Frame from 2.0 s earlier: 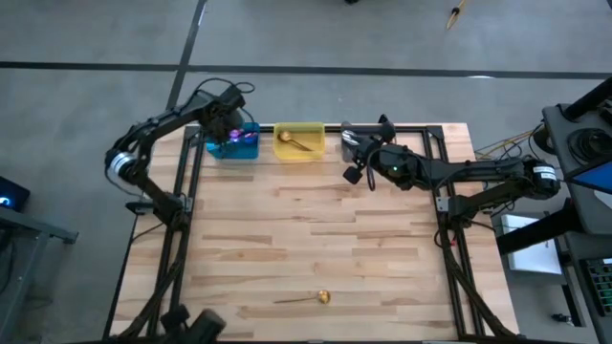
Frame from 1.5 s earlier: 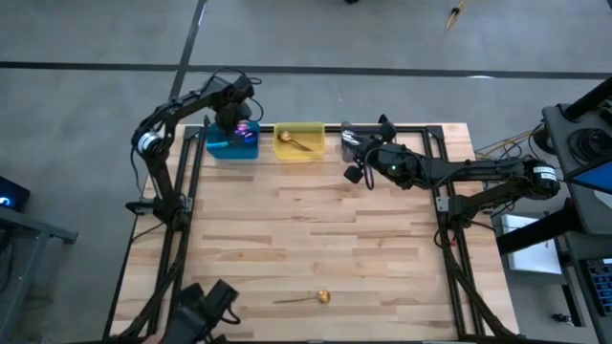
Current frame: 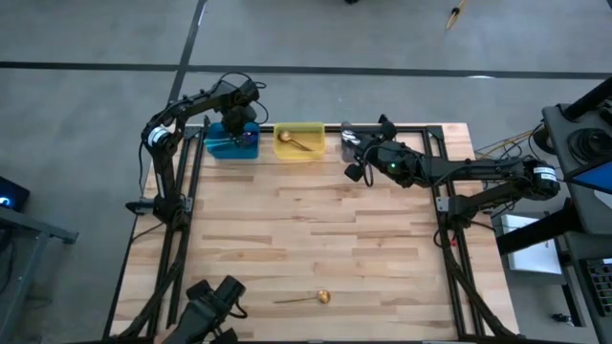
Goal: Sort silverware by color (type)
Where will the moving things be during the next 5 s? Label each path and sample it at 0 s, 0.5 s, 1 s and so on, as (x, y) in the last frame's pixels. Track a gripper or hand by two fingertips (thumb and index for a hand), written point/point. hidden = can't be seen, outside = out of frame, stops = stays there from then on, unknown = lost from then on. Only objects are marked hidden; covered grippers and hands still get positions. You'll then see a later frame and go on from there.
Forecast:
robot's left gripper: (233, 136)/(233, 136) (233, 136)/(233, 136) (233, 136)/(233, 136) (232, 135)/(234, 138) (239, 130)/(243, 134) (272, 165)/(275, 169) (287, 226)/(287, 233) (295, 255)/(296, 262) (305, 292)/(305, 300) (309, 298)/(309, 311) (307, 290)/(308, 302)
robot's right gripper: (348, 140)/(351, 136) (348, 140)/(351, 136) (348, 140)/(351, 136) (349, 141)/(352, 137) (348, 141)/(352, 137) (348, 141)/(351, 137) (343, 147)/(346, 144) (332, 214)/(332, 209) (338, 263)/(338, 258) (329, 293)/(329, 287) (320, 301)/(319, 295)

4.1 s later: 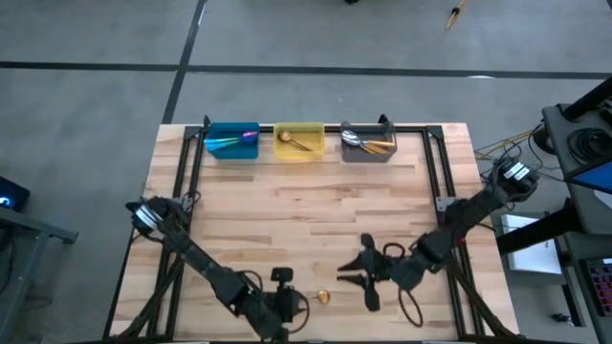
gold spoon: (306, 298) (306, 298) (306, 297) (303, 290) (295, 277) (288, 256) (271, 248) (280, 230) (287, 217) (288, 211) (287, 206)
robot's left gripper: (306, 299)/(306, 307) (308, 294)/(308, 307) (306, 289)/(307, 300) (301, 284)/(302, 290) (295, 277)/(295, 277) (287, 257)/(287, 257) (268, 246)/(268, 246) (278, 232)/(278, 232) (283, 219)/(283, 219) (284, 212)/(285, 213) (284, 203)/(286, 208)
robot's right gripper: (337, 274)/(337, 268) (327, 294)/(327, 288) (319, 302)/(319, 295) (319, 302)/(319, 296) (322, 302)/(321, 295) (320, 290)/(319, 284) (305, 256)/(306, 250) (289, 241)/(289, 232) (284, 224)/(284, 211) (283, 210)/(283, 209) (282, 204)/(282, 203)

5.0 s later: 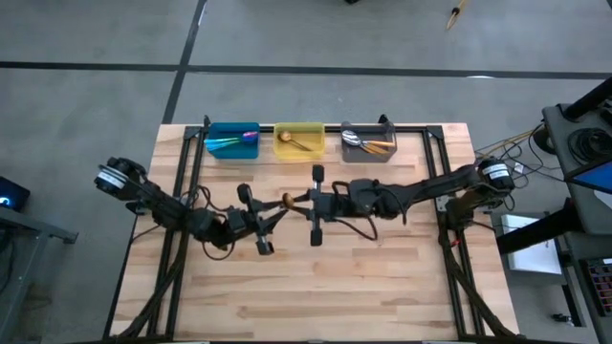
gold spoon: (287, 206) (286, 162) (285, 118) (291, 136) (295, 139) (298, 140) (304, 141) stops
human hand: outside outside outside outside (318, 342)/(322, 334) (322, 340)/(323, 323) (320, 337)/(321, 318) (318, 333)/(318, 312) (318, 333)/(319, 312) (318, 333)/(318, 312) outside
robot's left gripper: (284, 203)/(286, 208) (275, 170)/(284, 180) (281, 151)/(287, 158) (262, 154)/(264, 158) (236, 141)/(238, 144) (238, 143)/(241, 146) (242, 146)/(245, 148) (243, 146)/(246, 149) (243, 146)/(246, 149) (243, 146)/(246, 149) (246, 160)/(248, 162)
robot's right gripper: (282, 204)/(282, 203) (283, 162)/(283, 162) (281, 114)/(281, 114) (287, 122)/(287, 121) (289, 128)/(289, 127) (295, 129)/(295, 129) (296, 135)/(296, 134) (292, 129)/(292, 129) (292, 133)/(292, 131) (290, 131)/(292, 125) (285, 144)/(286, 142)

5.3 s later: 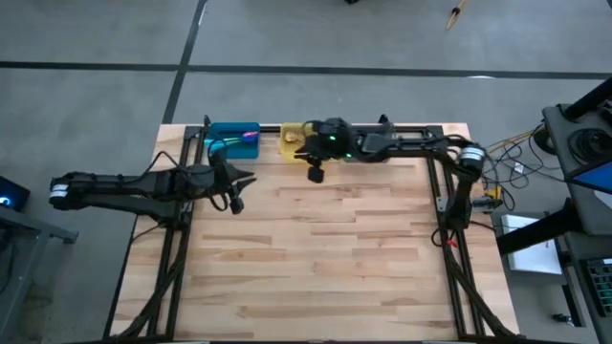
robot's left gripper: (253, 172)/(255, 176) (255, 171)/(257, 174) (262, 170)/(263, 173) (272, 169)/(273, 172) stops
robot's right gripper: (293, 154)/(293, 152) (321, 146)/(322, 144) (343, 140)/(344, 138) (348, 137)/(349, 136) (366, 140)/(367, 139) (368, 144)/(370, 142) (371, 145)/(376, 138) (371, 148)/(375, 142) (372, 146)/(374, 144) (372, 144)/(374, 143) (367, 145)/(370, 143)

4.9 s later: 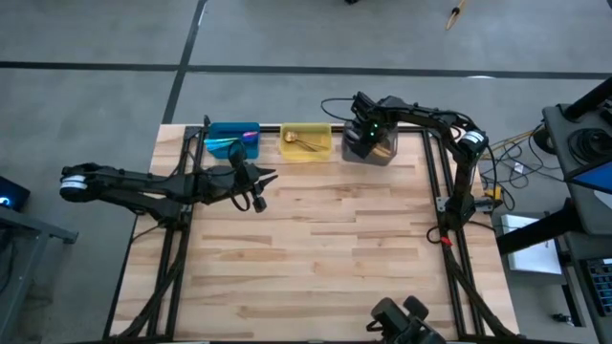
robot's left gripper: (276, 171)/(277, 174) (276, 171)/(277, 174) (275, 171)/(277, 174) (275, 171)/(277, 174) (271, 172)/(273, 175) (259, 171)/(261, 175) (252, 174)/(254, 178) (251, 174)/(253, 177) (251, 174)/(253, 177) (246, 182)/(247, 185) (241, 188)/(241, 191)
robot's right gripper: (368, 146)/(370, 144) (368, 144)/(370, 142) (368, 145)/(370, 143) (367, 144)/(370, 141) (357, 137)/(360, 134) (331, 141)/(334, 136) (336, 161)/(338, 157) (367, 160)/(371, 157) (367, 160)/(371, 157) (350, 165)/(352, 161) (341, 174)/(343, 170)

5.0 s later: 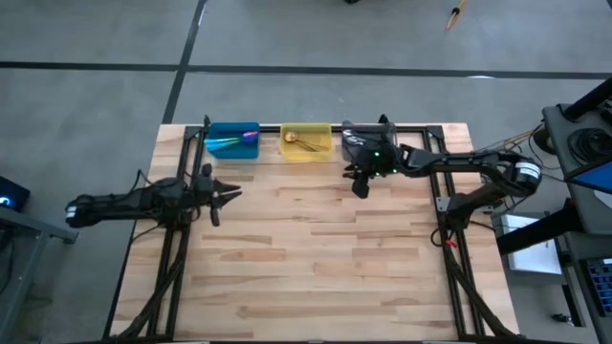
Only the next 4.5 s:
robot's right gripper: (341, 174)/(343, 170) (357, 175)/(358, 172) (373, 180)/(373, 177) (375, 178)/(375, 176) (376, 180)/(377, 178) (382, 183)/(383, 182) (384, 190)/(384, 187) (383, 195)/(383, 192) stops

